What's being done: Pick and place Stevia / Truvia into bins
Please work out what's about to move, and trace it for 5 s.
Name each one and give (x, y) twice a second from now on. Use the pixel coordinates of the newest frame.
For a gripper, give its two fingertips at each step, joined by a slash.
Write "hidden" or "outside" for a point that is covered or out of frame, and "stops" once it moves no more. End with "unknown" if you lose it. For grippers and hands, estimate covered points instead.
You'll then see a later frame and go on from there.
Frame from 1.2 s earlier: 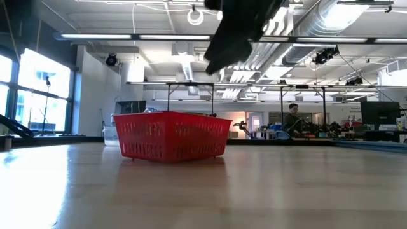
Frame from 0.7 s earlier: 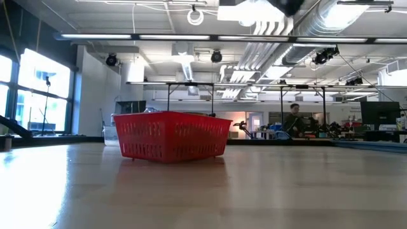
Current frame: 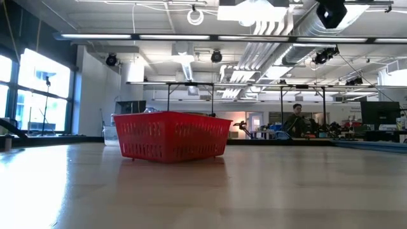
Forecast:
robot's left gripper: outside outside (111, 39)/(105, 23) (111, 58)/(108, 44) (111, 58)/(108, 43) (110, 64)/(108, 49) (110, 64)/(108, 50) (108, 64)/(102, 56) (102, 43)/(90, 32) (106, 38)/(95, 28) (106, 38)/(95, 28)
robot's right gripper: outside outside/(281, 9) (272, 5)/(271, 29) (292, 21)/(283, 45) (316, 3)/(304, 30) (322, 29)/(311, 54) (325, 46)/(314, 68) (334, 44)/(316, 57) (346, 19)/(322, 43) (342, 28)/(321, 51) (342, 29)/(321, 52)

